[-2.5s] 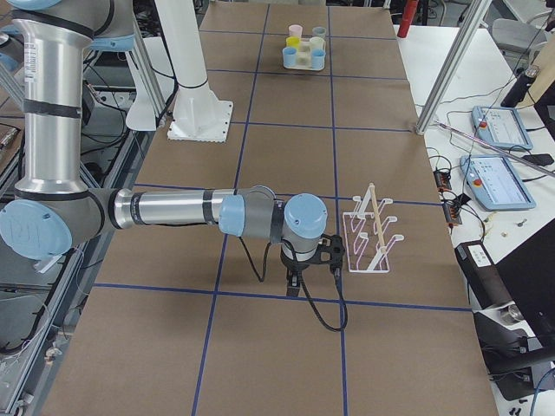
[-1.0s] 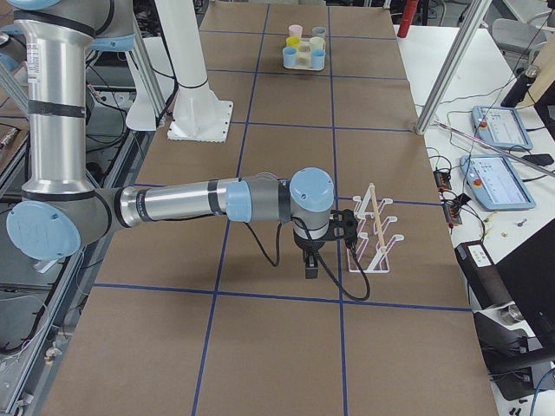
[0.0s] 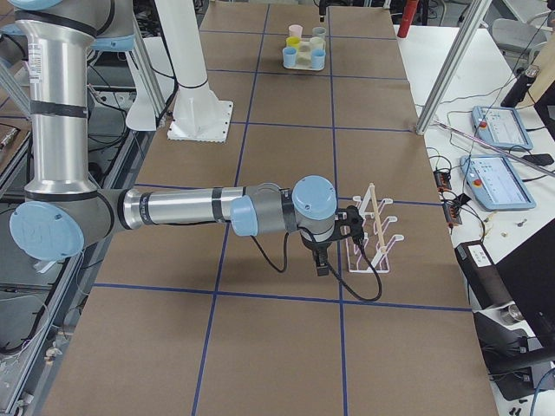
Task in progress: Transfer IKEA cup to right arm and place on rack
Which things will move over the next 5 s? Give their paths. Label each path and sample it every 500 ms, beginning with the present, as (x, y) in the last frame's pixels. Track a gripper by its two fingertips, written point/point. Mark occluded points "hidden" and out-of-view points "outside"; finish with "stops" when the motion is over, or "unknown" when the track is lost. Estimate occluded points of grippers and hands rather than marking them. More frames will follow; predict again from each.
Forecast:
grey cup: (319, 35) (319, 35) (319, 35) (327, 23) (336, 10) (346, 8) (356, 13) (356, 24) (351, 31) (347, 33) (345, 29)
robot's left gripper: (324, 16)/(322, 22) (322, 24)/(319, 30) (320, 29)/(318, 33) (320, 29)/(320, 30) (332, 7)/(332, 7) outside (355, 7)/(355, 7) (352, 23)/(352, 22) (347, 35)/(348, 35) (343, 38)/(343, 37) (341, 27)/(342, 27)
robot's right gripper: (316, 237)/(322, 268) (315, 231)/(321, 262) (315, 230)/(321, 261) (316, 226)/(323, 256) (322, 213)/(329, 243) (347, 176)/(352, 205) (362, 138)/(364, 163) (354, 108)/(351, 132) (335, 76)/(330, 100) (324, 49)/(321, 73) (324, 32)/(321, 57)

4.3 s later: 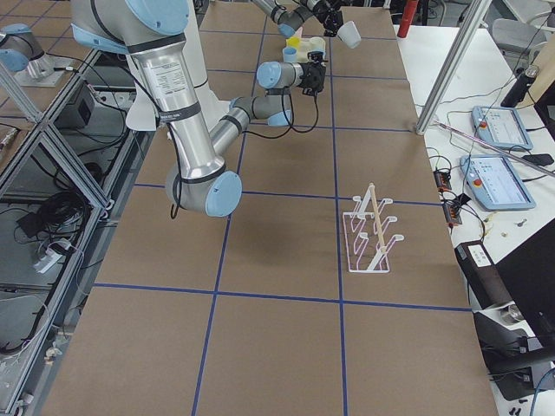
grey cup: (349, 35) (346, 31) (343, 26) (341, 23) (336, 31) (333, 36) (331, 38) (330, 41) (330, 41) (333, 41) (339, 41)
robot's left gripper: (344, 39)/(345, 38) (342, 31)/(343, 31) (339, 27)/(340, 26) (334, 31)/(335, 30) (328, 41)/(328, 40) (326, 42)/(326, 42) (323, 46)/(323, 45) (322, 46)/(322, 46) (321, 47)/(322, 46) (319, 50)/(324, 40) (314, 55)/(324, 32)
robot's right gripper: (327, 62)/(323, 85) (324, 39)/(320, 63) (325, 26)/(322, 50) (329, 21)/(325, 45) (331, 23)/(327, 47) (332, 28)/(328, 52) (333, 29)/(329, 52) (333, 30)/(329, 53) (334, 30)/(330, 52) (335, 31)/(332, 49) (345, 31)/(342, 49)

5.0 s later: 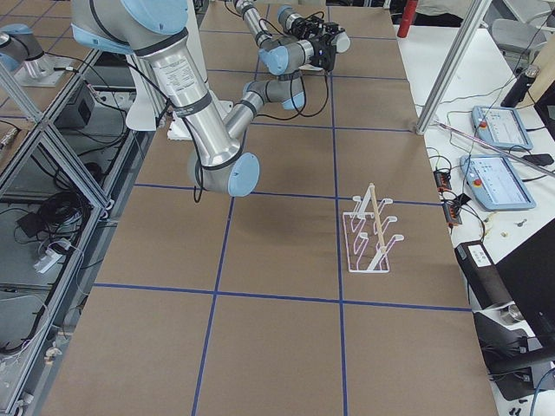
grey cup: (339, 41) (361, 79) (383, 118) (384, 152) (374, 182) (364, 213) (361, 225) (361, 227) stops
robot's left gripper: (314, 55)/(324, 32) (317, 55)/(325, 32) (329, 49)/(335, 28) (338, 31)/(343, 12) (340, 18)/(344, 1) stops
robot's right gripper: (344, 31)/(341, 49) (371, 60)/(367, 79) (392, 107)/(389, 127) (398, 165)/(397, 185) (380, 198)/(378, 218) (370, 212)/(367, 231) (366, 218)/(364, 236) stops

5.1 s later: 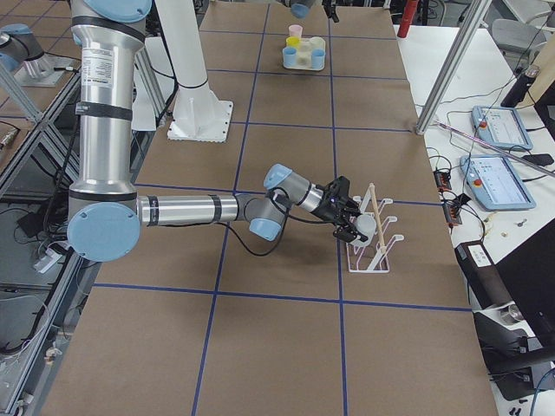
grey cup: (362, 230) (361, 234) (359, 238) (362, 243) stops
robot's left gripper: (338, 21)/(342, 5) (338, 21)/(342, 5) (338, 21)/(342, 6) (338, 21)/(342, 6) (338, 21)/(343, 5) (342, 13)/(344, 0) (344, 2)/outside (333, 9)/(330, 10) (326, 12)/(322, 18) (325, 10)/(320, 20) (324, 22)/(318, 31)
robot's right gripper: (368, 222)/(367, 240) (368, 226)/(366, 243) (367, 227)/(366, 245) (367, 221)/(365, 244) (365, 206)/(365, 230) (365, 181)/(366, 209) (362, 153)/(362, 181) (365, 118)/(361, 146) (361, 111)/(357, 138) stops

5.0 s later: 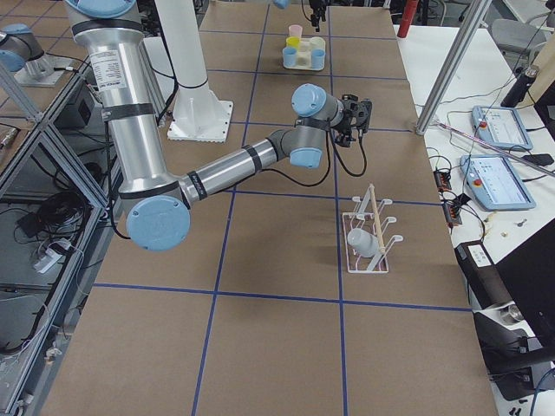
cream cup: (317, 46) (317, 46) (317, 46) (317, 46) (320, 41) (328, 30) (335, 20) (348, 20) (354, 21) (348, 20) (341, 20)
robot's left gripper: (324, 21)/(318, 31) (321, 30)/(315, 39) (320, 37)/(314, 45) (319, 41)/(316, 45) (316, 43)/(315, 43) (321, 33)/(321, 33) (335, 16)/(335, 16) (352, 14)/(352, 14) (353, 24)/(353, 23) (346, 25)/(347, 24) (337, 26)/(337, 26)
robot's right gripper: (359, 112)/(354, 139) (358, 113)/(354, 139) (359, 112)/(355, 139) (359, 111)/(355, 137) (359, 110)/(355, 137) (359, 109)/(354, 136) (358, 109)/(354, 136) (356, 99)/(352, 125) (352, 70)/(348, 96) (353, 46)/(347, 72) (351, 35)/(344, 61)

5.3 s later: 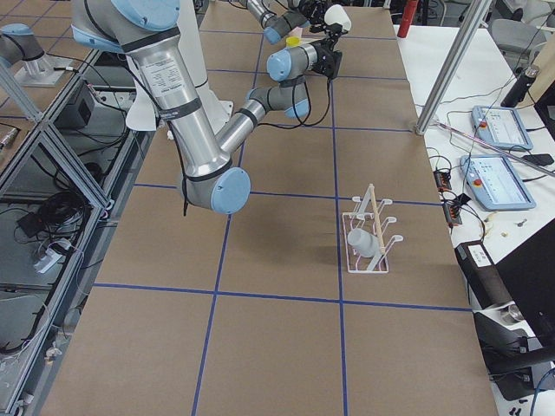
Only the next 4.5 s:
cream cup: (337, 20) (337, 27) (337, 34) (334, 38) (332, 42) stops
robot's left gripper: (333, 28)/(334, 27) (333, 34)/(334, 33) (331, 43)/(331, 42) (328, 47)/(328, 46) (324, 49)/(325, 49) (324, 51)/(325, 50) (324, 52)/(325, 51) (323, 52)/(324, 51) (323, 52)/(323, 51) (320, 57)/(326, 47)

